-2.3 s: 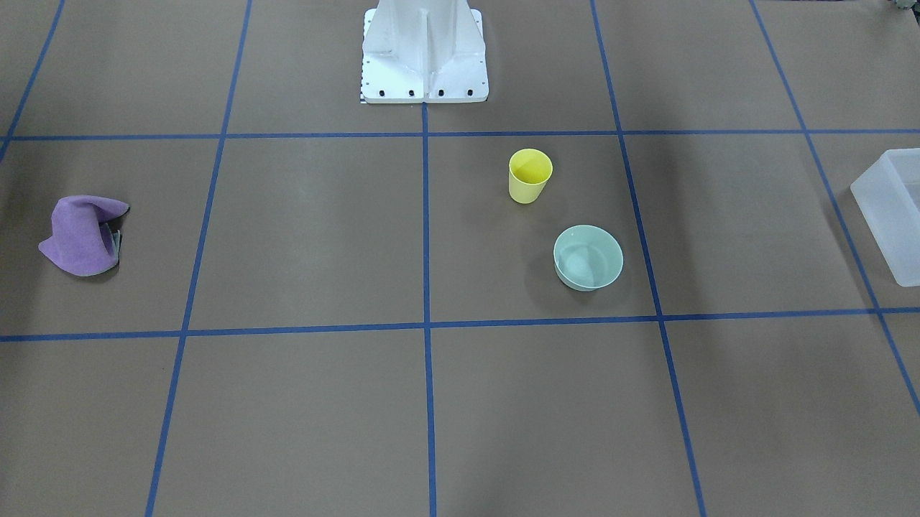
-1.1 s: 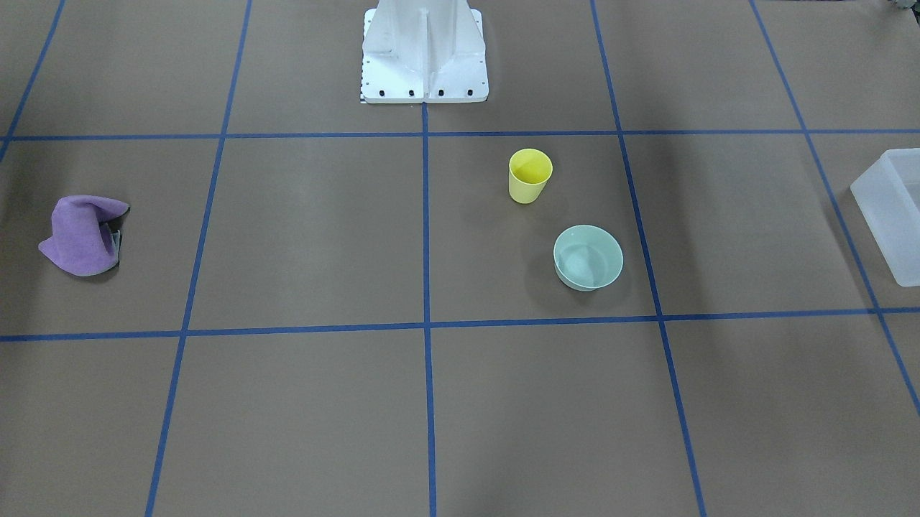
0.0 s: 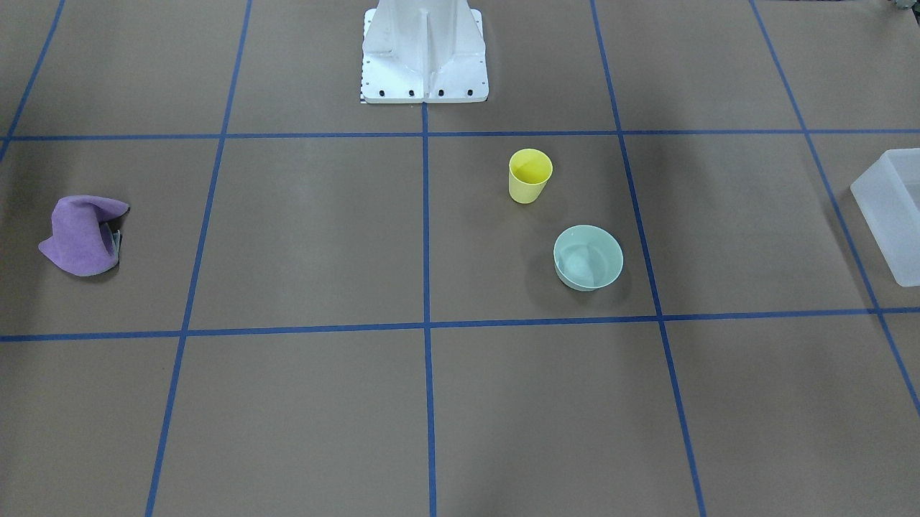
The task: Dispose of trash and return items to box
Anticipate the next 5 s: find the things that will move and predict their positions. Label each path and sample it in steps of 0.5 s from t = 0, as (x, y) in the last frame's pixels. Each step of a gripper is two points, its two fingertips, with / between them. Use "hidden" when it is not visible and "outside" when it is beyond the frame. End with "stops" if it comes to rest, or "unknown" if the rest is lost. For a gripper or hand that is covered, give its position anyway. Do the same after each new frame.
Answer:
mint green bowl: (588, 258) (588, 258) (588, 258) (588, 258) (589, 257) (599, 248) (609, 239) (615, 234) hidden hidden hidden
robot's left gripper: outside outside/(901, 188) (784, 191)/(735, 199) (684, 229)/(642, 241) (633, 248)/(595, 260) (614, 250)/(594, 256) (624, 230)/(623, 231) (762, 221)/(762, 221) outside outside outside

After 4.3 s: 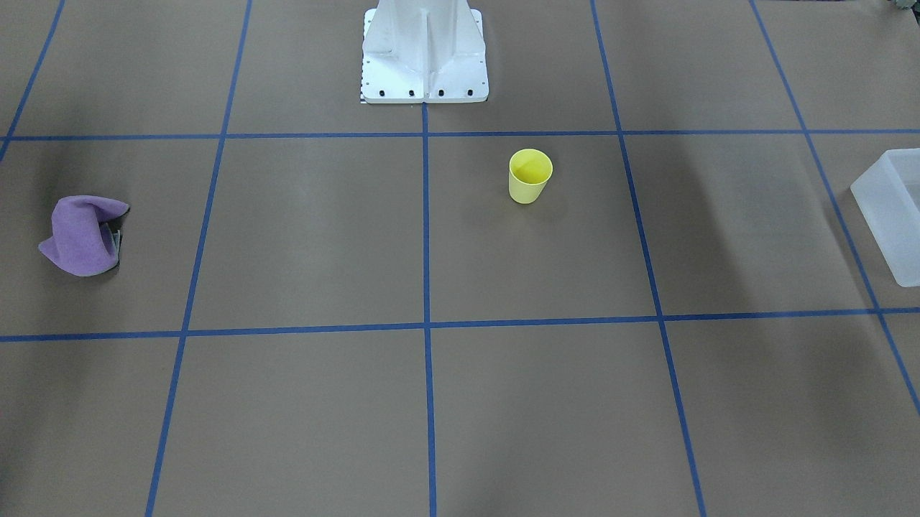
purple cloth: (83, 236) (83, 236) (83, 236) (83, 236) (83, 236) (83, 236) (83, 237) (82, 238) (57, 237) (28, 236) hidden
robot's left gripper: outside outside outside outside outside outside outside outside outside (846, 212)/(807, 223) (704, 188)/(665, 198)
robot's right gripper: outside outside (6, 212)/outside (10, 212)/outside (22, 211)/outside (67, 209)/(9, 217) (86, 227)/(32, 236) (81, 236)/(52, 241) (77, 226)/(74, 227) (12, 229)/(9, 229) outside

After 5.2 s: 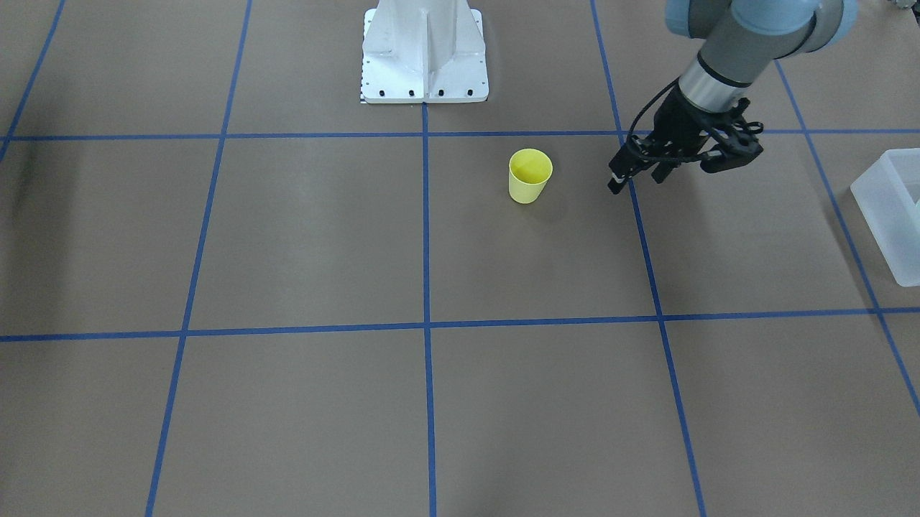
yellow cup: (529, 175) (529, 175) (529, 175) (530, 162) (532, 135) hidden hidden hidden hidden hidden hidden
robot's left gripper: (656, 183)/(616, 193) (583, 168)/(543, 176) (562, 161)/(525, 168) (543, 173)/(534, 175) (545, 137)/(544, 137) (611, 117)/(609, 117) (787, 114)/(786, 115) outside outside outside outside
robot's right gripper: outside outside outside outside outside outside outside outside outside outside (47, 181)/outside

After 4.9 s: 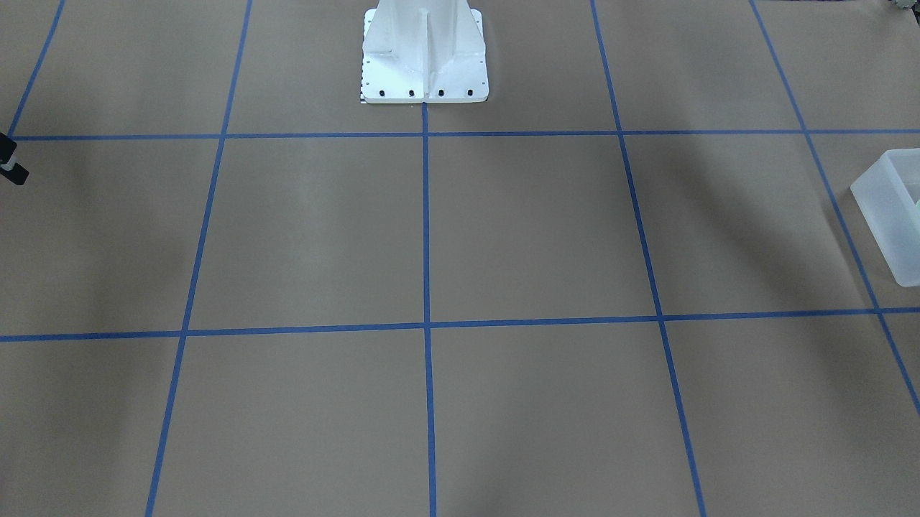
robot's right gripper: (43, 181)/outside (66, 180)/(6, 185) (71, 178)/(10, 183) (73, 178)/(12, 183) (68, 177)/(7, 182) (28, 191)/outside outside outside outside outside outside

